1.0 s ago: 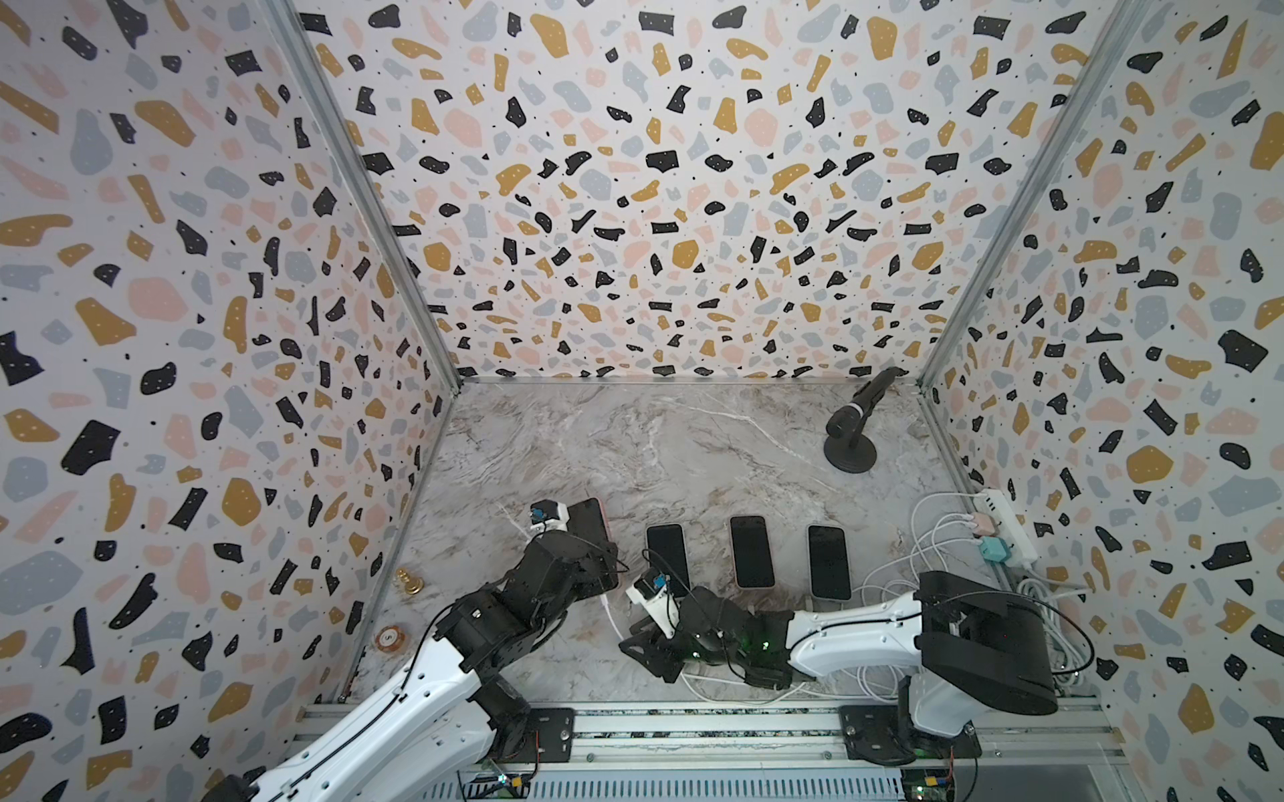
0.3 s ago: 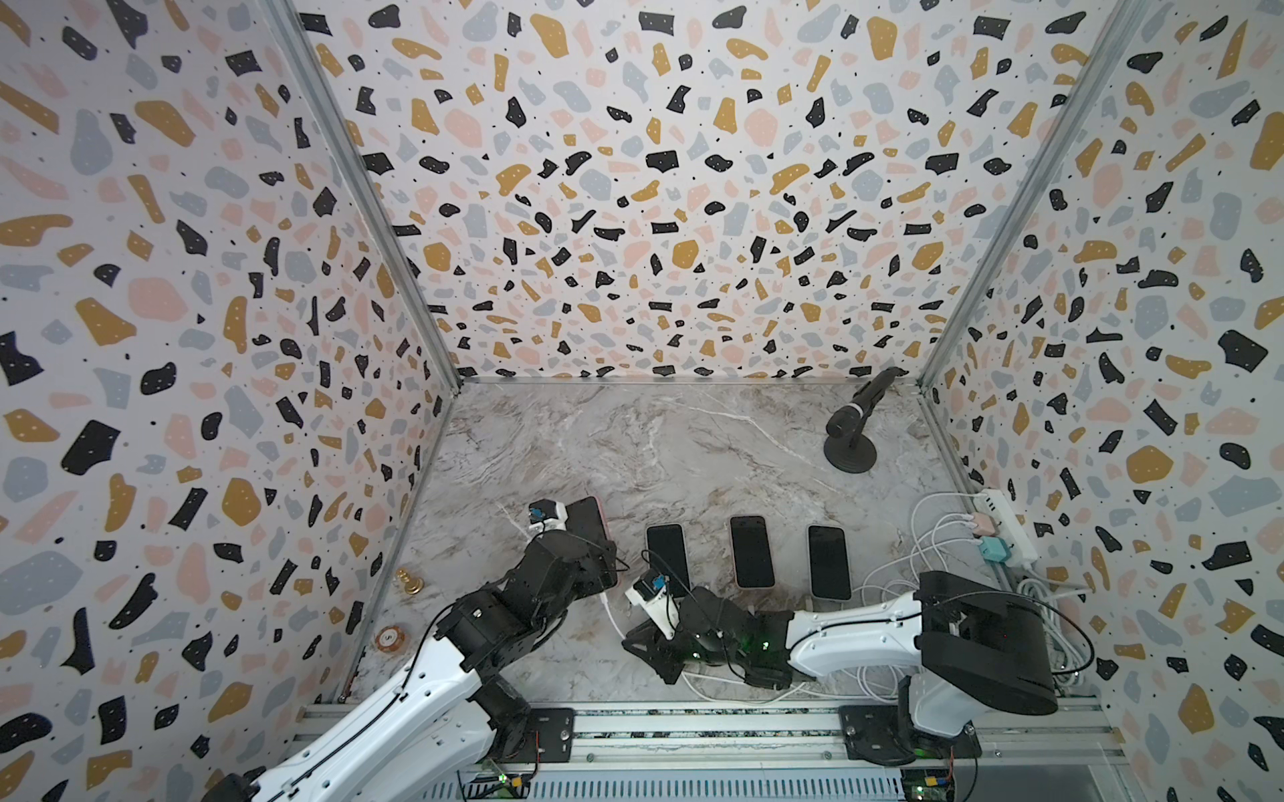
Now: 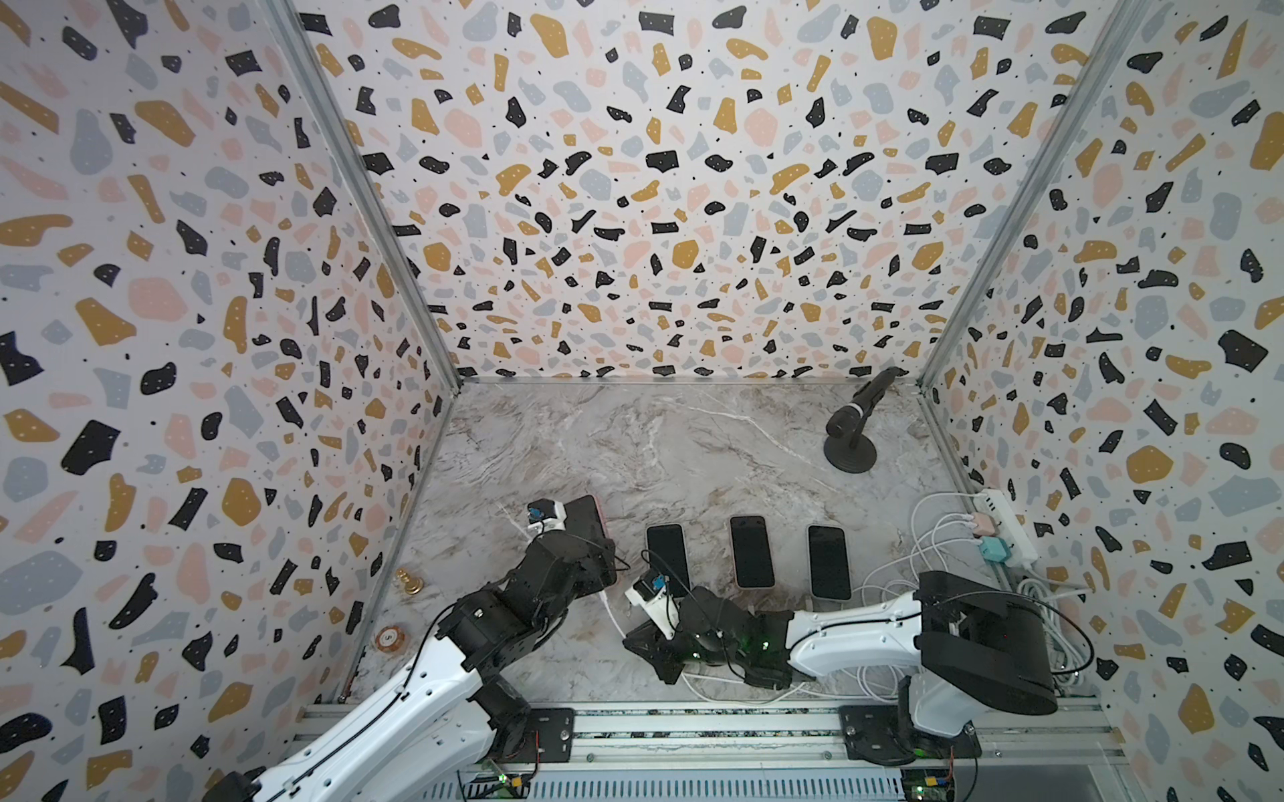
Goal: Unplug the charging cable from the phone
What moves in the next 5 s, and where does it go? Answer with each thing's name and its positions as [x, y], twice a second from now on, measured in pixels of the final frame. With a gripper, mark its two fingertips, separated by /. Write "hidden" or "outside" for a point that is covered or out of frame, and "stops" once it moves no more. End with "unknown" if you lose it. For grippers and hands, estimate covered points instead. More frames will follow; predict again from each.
robot's left gripper: [573, 557]/[611, 545] [573, 554]/[610, 541] [571, 555]/[609, 542] [569, 545]/[607, 531] [566, 560]/[606, 550] [576, 558]/[614, 554] [567, 560]/[619, 555] [495, 466]/[560, 451] [462, 523]/[518, 512] [480, 506]/[534, 497] [503, 501]/[554, 498]
robot's right gripper: [623, 646]/[627, 640] [625, 645]/[627, 643] [625, 646]/[627, 643] [625, 657]/[628, 652] [654, 608]/[698, 579] [724, 591]/[774, 576] [751, 589]/[803, 577] [860, 517]/[930, 517] [904, 529]/[964, 546] [861, 507]/[913, 513] [855, 496]/[906, 501]

